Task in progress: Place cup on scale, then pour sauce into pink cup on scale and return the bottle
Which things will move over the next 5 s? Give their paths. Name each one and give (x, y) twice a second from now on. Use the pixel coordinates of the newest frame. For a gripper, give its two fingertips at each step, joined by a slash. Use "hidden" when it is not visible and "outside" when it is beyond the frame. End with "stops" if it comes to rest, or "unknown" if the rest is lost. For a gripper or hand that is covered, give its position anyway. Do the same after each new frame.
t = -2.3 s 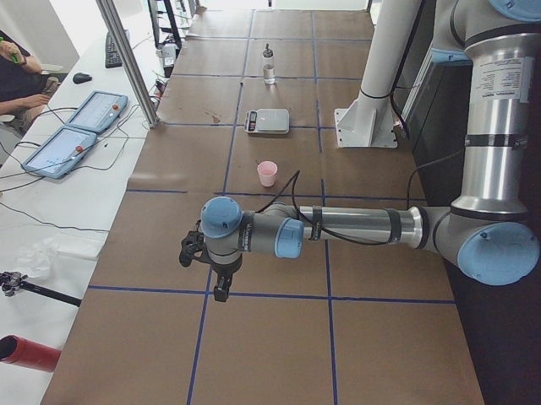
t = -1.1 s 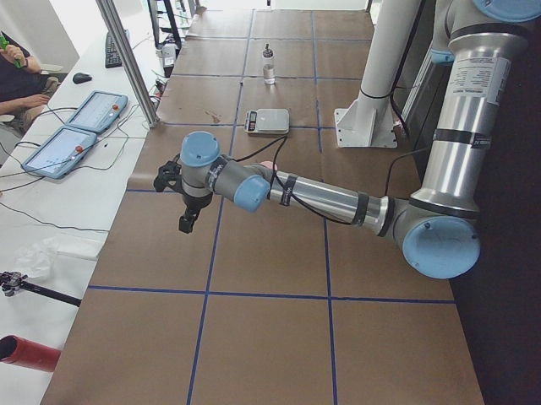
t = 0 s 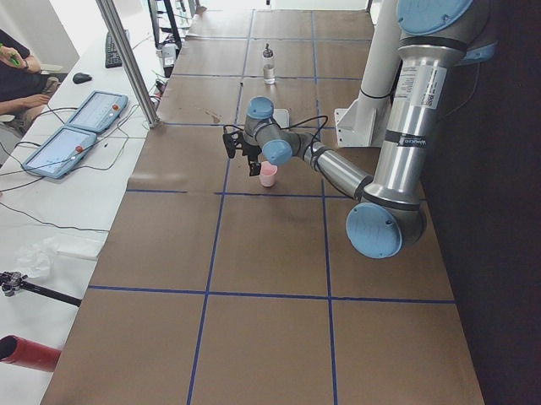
pink cup: (267, 173) (267, 173) (267, 173) (267, 173) (267, 173) (267, 173) (266, 174) (265, 167) (264, 157) (263, 145) (263, 122)
robot's left gripper: (251, 175)/(245, 156) (262, 183)/(256, 165) (275, 184)/(268, 166) (278, 185)/(272, 167) (275, 185)/(269, 168) (275, 185)/(269, 169) (274, 185)/(269, 171) (273, 182)/(270, 174) (271, 171)/(271, 171) (265, 149)/(264, 148) (266, 117)/(266, 117)

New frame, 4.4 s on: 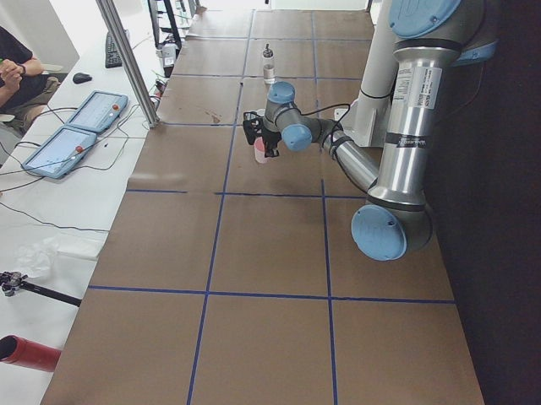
pink cup: (263, 150) (263, 127) (264, 106) (267, 106) (270, 106) (271, 107) stops
robot's left gripper: (267, 156)/(267, 156) (264, 122)/(263, 121) (270, 110)/(270, 110) (270, 108)/(270, 107) (277, 110)/(276, 109) (278, 111)/(278, 111) (279, 114)/(277, 111) (285, 112)/(276, 100) (278, 101)/(268, 86) (261, 99)/(251, 82) (251, 107)/(243, 90)
robot's right gripper: (269, 4)/outside (270, 5)/outside (270, 5)/outside (269, 5)/outside (269, 4)/outside (269, 4)/outside (269, 4)/outside (269, 4)/outside (270, 0)/outside (276, 4)/outside (282, 31)/(284, 24)

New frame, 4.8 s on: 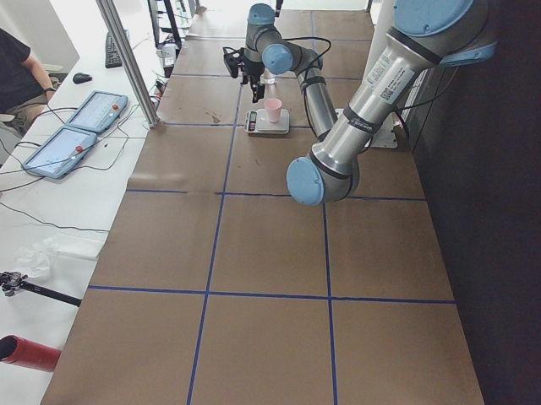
robot's left gripper: (255, 102)/(246, 86) (245, 114)/(238, 97) (238, 130)/(236, 113) (227, 156)/(232, 139) (215, 171)/(225, 155) (211, 174)/(221, 158) stops
robot's right gripper: (279, 17)/(280, 11) (286, 45)/(288, 37) (287, 54)/(288, 45) (283, 64)/(282, 54) (281, 69)/(280, 58) (280, 74)/(279, 64) (279, 77)/(278, 66) (277, 76)/(276, 64) (273, 74)/(272, 63) (270, 74)/(269, 63) (266, 73)/(266, 65)

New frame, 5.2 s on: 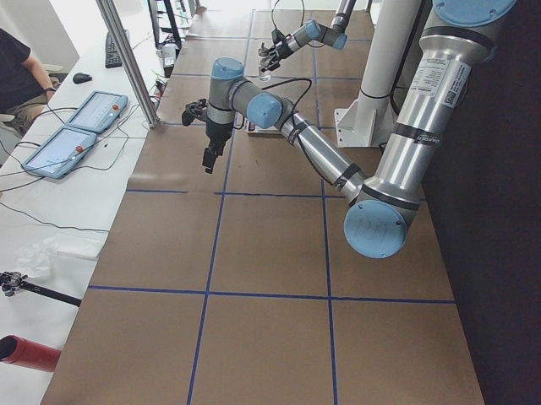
robot's left gripper: (209, 173)/(219, 156) (209, 180)/(219, 164) (205, 207)/(220, 190) (201, 251)/(220, 230) (201, 259)/(220, 237) (204, 271)/(222, 248) stops
robot's right gripper: (264, 71)/(263, 63) (260, 71)/(258, 61) (257, 69)/(253, 57) (260, 70)/(256, 57) (264, 74)/(259, 61) (265, 75)/(260, 64) (265, 79)/(260, 69) (263, 79)/(258, 69) (261, 74)/(257, 66) stops

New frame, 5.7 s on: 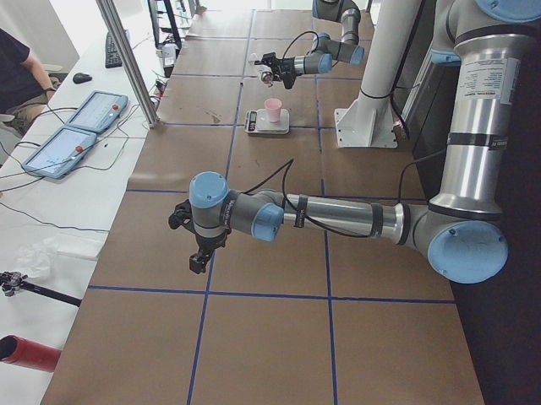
clear glass sauce bottle: (262, 70) (265, 66) (268, 62) (270, 59) (271, 57) (267, 58) stops
robot's right gripper: (261, 75)/(257, 65) (264, 78)/(260, 66) (268, 73)/(264, 59) (272, 67)/(268, 55) (271, 65)/(268, 57) (266, 64)/(265, 56) (265, 67)/(266, 60) stops

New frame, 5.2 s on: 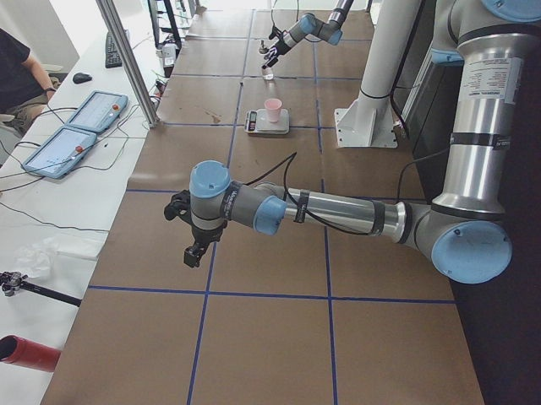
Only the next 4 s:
robot's right gripper: (265, 68)/(266, 61) (266, 69)/(267, 59) (274, 68)/(275, 57) (289, 67)/(290, 54) (300, 59)/(300, 46) (294, 43)/(294, 32) (276, 20)/(274, 12) (264, 9)/(260, 2) (262, 16)/(260, 9)

